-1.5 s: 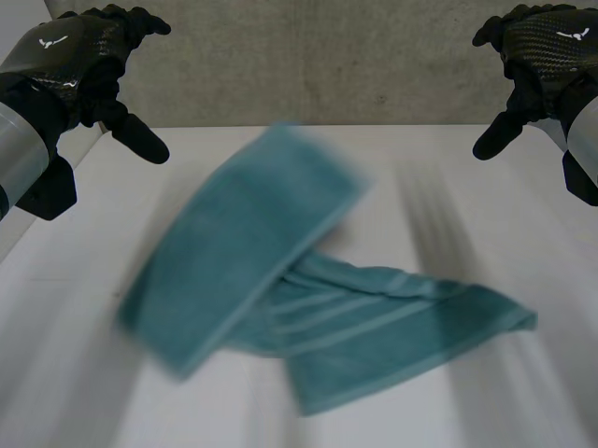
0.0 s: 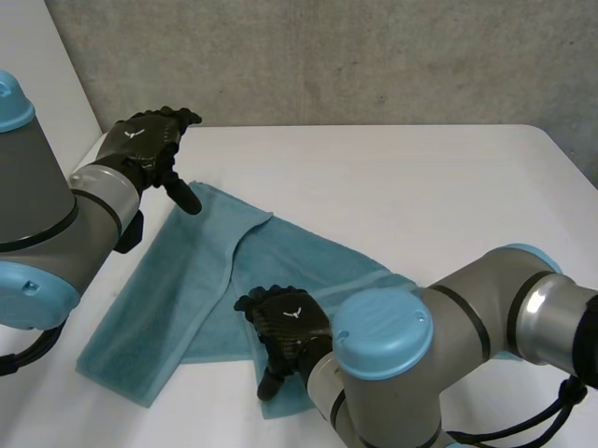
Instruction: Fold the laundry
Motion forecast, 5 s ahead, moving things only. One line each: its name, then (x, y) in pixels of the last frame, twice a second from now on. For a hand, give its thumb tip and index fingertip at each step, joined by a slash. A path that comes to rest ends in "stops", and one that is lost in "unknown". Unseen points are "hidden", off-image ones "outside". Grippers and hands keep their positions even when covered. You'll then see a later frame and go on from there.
teal towel: (254, 301) (254, 301) (254, 301) (256, 298) (260, 295) (264, 295) (264, 301) (271, 301) (278, 298) (278, 296) (278, 245)
left robot hand: (194, 209)/(198, 119) (195, 209)/(198, 120) (196, 210)/(199, 120) (201, 215)/(206, 127) (208, 224)/(217, 139) (238, 238)/(256, 168) (267, 234)/(279, 197) (256, 234)/(270, 201) (209, 224)/(211, 198) (186, 221)/(187, 200) (157, 207)/(161, 187)
right robot hand: (264, 395)/(237, 307) (268, 392)/(248, 309) (272, 389)/(259, 312) (307, 350)/(297, 289) (363, 286)/(352, 250) (409, 275)/(396, 251) (430, 303)/(415, 278) (441, 263)/(428, 240) (449, 257)/(438, 234) (448, 255)/(435, 232) (461, 228)/(450, 205)

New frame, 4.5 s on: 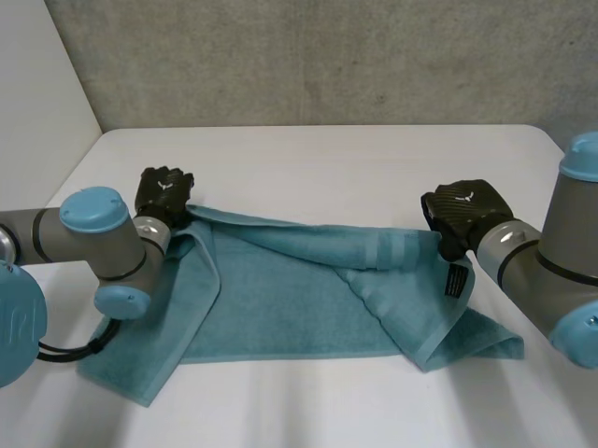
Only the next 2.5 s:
teal towel: (278, 296) (278, 245) (278, 195) (299, 208) (308, 229) (308, 229)
left robot hand: (186, 221)/(187, 200) (157, 207)/(161, 187) (129, 193)/(135, 174) (148, 247)/(152, 217) (143, 259)/(142, 237) (119, 225)/(121, 200)
right robot hand: (448, 255)/(435, 232) (461, 228)/(450, 205) (474, 201)/(465, 177) (528, 221)/(519, 199) (541, 217)/(537, 186) (480, 316)/(459, 257)

